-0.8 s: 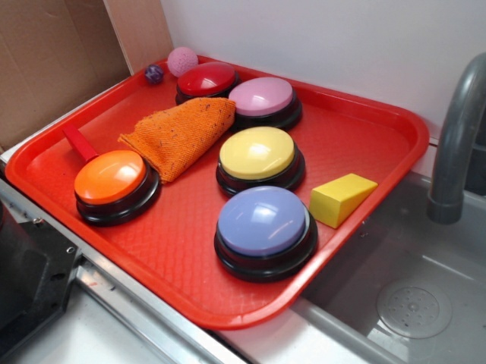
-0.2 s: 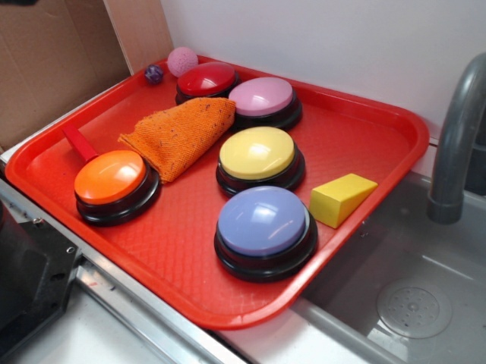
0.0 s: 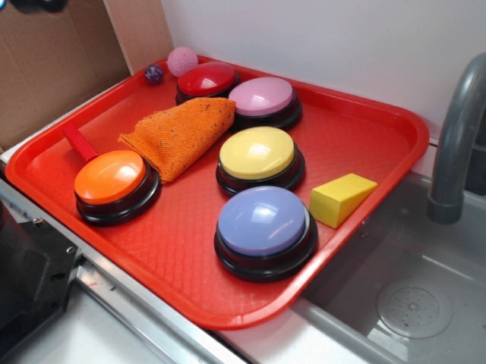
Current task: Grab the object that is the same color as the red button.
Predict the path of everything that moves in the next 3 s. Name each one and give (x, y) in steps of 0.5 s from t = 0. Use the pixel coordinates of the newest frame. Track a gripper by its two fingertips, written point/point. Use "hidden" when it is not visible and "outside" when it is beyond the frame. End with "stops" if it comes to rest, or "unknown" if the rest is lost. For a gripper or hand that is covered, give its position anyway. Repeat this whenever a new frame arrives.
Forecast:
red block: (80, 146) (80, 146) (80, 146) (80, 146) (77, 145) (87, 124) (107, 90)
robot's right gripper: (2, 15)/(52, 13) (33, 73)/(93, 57) (42, 130)/(97, 107) (59, 165)/(109, 142) (70, 166)/(102, 152) (79, 130)/(107, 126) (110, 94)/(136, 96)

